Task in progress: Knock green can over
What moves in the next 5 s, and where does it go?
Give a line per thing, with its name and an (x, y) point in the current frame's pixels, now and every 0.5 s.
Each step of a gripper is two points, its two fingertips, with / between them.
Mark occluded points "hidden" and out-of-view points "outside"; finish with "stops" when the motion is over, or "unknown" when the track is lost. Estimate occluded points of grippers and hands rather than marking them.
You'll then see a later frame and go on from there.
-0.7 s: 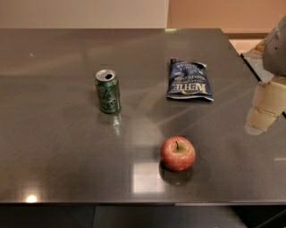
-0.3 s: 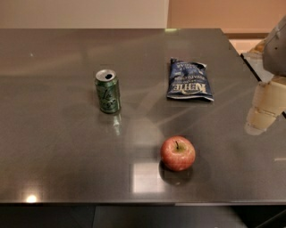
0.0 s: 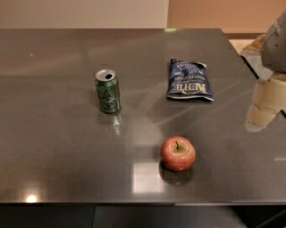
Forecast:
robot gripper: (251, 129)/(241, 53) (229, 120)/(213, 45) (199, 120)/(184, 44) (159, 122)/(154, 47) (138, 110)/(147, 49) (134, 100)/(150, 50) (133, 100)/(150, 49) (129, 99)/(143, 47) (122, 100)/(134, 49) (115, 102)/(126, 51) (111, 103)/(122, 56)

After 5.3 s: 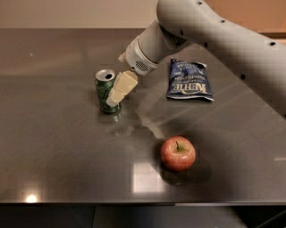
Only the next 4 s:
green soda can: (108, 91) (106, 91) (105, 90) (107, 84) (115, 74) (126, 74) (132, 78) (130, 82) (113, 87)
robot gripper: (110, 104)/(120, 60) (106, 101)/(114, 67) (102, 98)/(108, 73) (103, 92)/(108, 68) (111, 84)/(114, 61) (123, 83)/(124, 61) (129, 85)/(130, 65) (132, 90)/(134, 64) (131, 97)/(133, 53)

